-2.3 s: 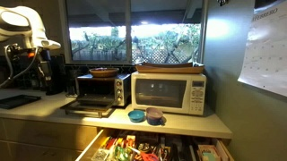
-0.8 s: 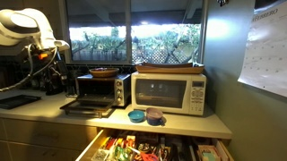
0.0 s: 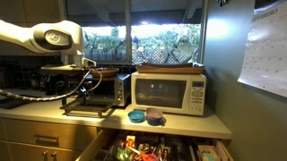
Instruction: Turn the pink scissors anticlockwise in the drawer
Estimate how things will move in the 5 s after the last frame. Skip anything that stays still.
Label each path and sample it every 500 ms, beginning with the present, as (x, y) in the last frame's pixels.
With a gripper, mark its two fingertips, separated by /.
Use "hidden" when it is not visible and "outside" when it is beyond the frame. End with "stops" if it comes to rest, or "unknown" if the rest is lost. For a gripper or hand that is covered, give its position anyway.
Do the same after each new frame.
gripper: (86, 105)/(66, 105) (98, 123)/(76, 123) (99, 122)/(77, 123) (107, 122)/(85, 124) (126, 131)/(107, 138) (137, 138)/(122, 146) (141, 143)/(126, 152) (146, 139)/(133, 149) (150, 146)/(140, 158) (151, 153)/outside (151, 157)/outside

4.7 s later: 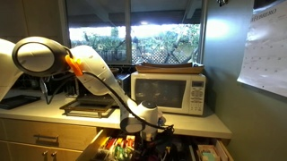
gripper: (151, 155)/outside (151, 158)/outside (151, 157)/outside (152, 155)/outside (152, 156)/outside (151, 158)/outside (153, 158)/outside (149, 159)/outside outside outside outside

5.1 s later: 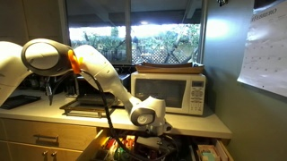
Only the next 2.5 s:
gripper: outside outside outside outside/(141, 158) (154, 159)/(142, 155) outside/(141, 159)

